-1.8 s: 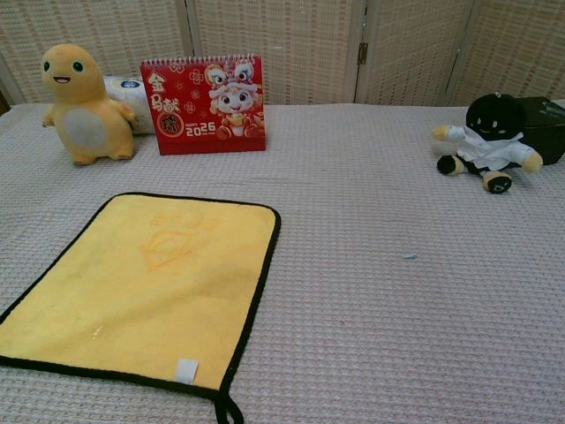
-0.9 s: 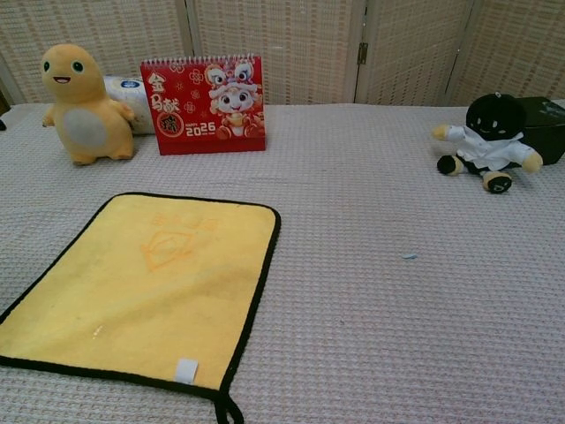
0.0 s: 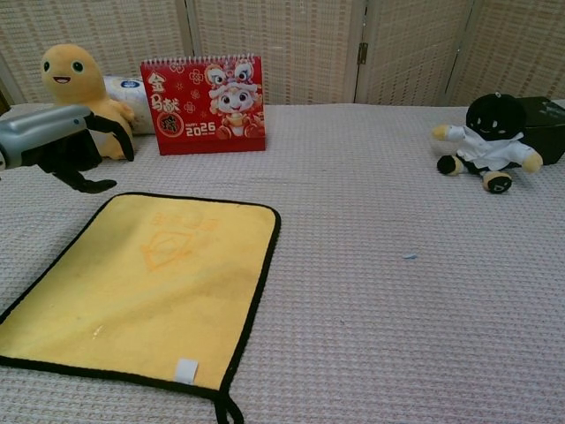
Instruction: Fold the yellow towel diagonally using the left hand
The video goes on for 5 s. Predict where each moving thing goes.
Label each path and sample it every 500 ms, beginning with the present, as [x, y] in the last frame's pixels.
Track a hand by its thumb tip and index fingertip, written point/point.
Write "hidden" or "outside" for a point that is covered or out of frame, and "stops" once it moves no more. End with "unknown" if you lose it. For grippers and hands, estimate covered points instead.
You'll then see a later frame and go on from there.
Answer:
yellow and dark grey towel: [148, 292] [148, 292] [148, 292] [148, 292] [148, 292] [148, 291] [148, 292] [147, 298] [142, 307] [138, 312] [134, 316]
left robot hand: [116, 183]/[132, 160] [154, 186]/[164, 173] [173, 194]/[181, 183] [186, 202]/[192, 193] [186, 203]/[189, 198] [185, 200]/[186, 197] [185, 206]/[185, 203] [166, 234]/[168, 230] [135, 267]/[139, 261] [105, 298]/[109, 290] [83, 322]/[87, 313]

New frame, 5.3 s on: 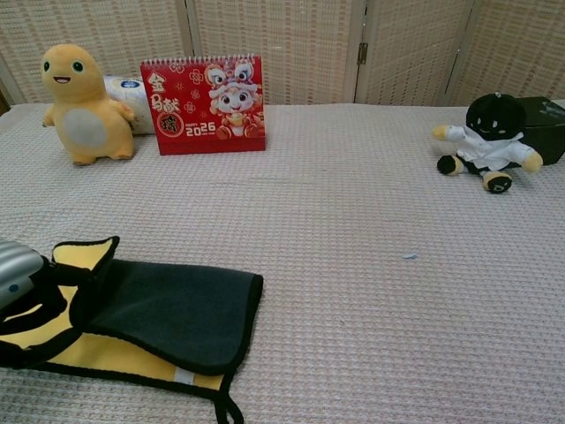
left robot hand: [78, 331]/[81, 322] [66, 336]/[91, 316] [63, 285]/[91, 262] [85, 253]/[109, 243] [114, 249]/[137, 240] [117, 259]/[136, 253] [114, 263]/[127, 260] [107, 258]/[113, 256] [71, 260]/[79, 257] [23, 272]/[50, 251] [11, 274]/[64, 225]

